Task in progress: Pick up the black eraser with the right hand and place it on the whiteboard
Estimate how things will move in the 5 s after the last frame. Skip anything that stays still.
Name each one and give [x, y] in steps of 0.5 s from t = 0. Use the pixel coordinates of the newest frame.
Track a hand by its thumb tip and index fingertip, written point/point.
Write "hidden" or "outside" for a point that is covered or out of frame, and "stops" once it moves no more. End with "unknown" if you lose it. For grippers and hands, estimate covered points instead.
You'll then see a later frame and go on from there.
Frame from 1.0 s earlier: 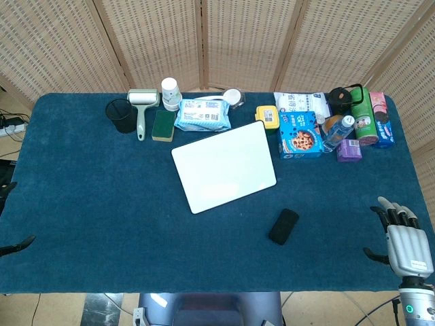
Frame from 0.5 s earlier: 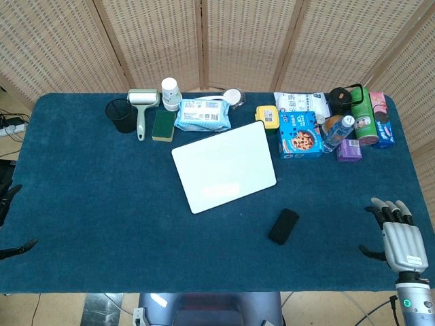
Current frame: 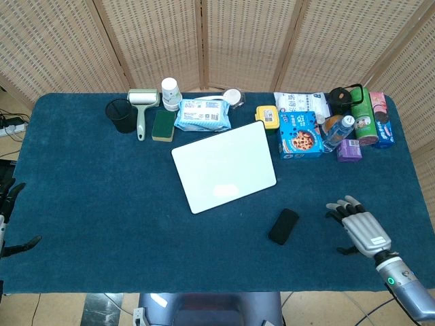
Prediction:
black eraser: [283, 227] [283, 227] [283, 227] [283, 227] [282, 223] [280, 204] [264, 175] [259, 153] [252, 156] [252, 159] [256, 164]
left robot hand: [41, 237]/[25, 183] [41, 236]/[26, 183] [40, 236]/[23, 183] [39, 236]/[21, 183] [39, 236]/[22, 183] [39, 236]/[21, 183] [37, 236]/[20, 183] [35, 236]/[18, 182] stops
right robot hand: [337, 249]/[326, 215] [310, 242]/[292, 210] [292, 244]/[274, 215] [285, 242]/[271, 218] [285, 238]/[273, 216] [280, 219]/[274, 197] [260, 188]/[260, 168] [251, 164]/[253, 145] [243, 167]/[246, 147] [243, 170]/[245, 145] [249, 175]/[248, 134]

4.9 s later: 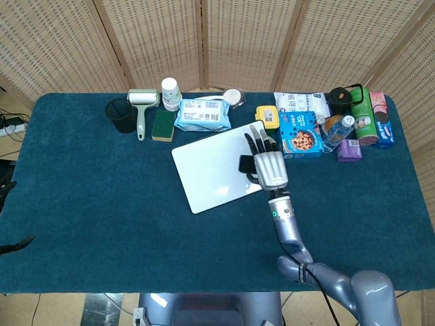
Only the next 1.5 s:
right robot hand: [247, 175]/[245, 134] [258, 178]/[256, 136] [298, 195]/[299, 150] [348, 217]/[354, 170]

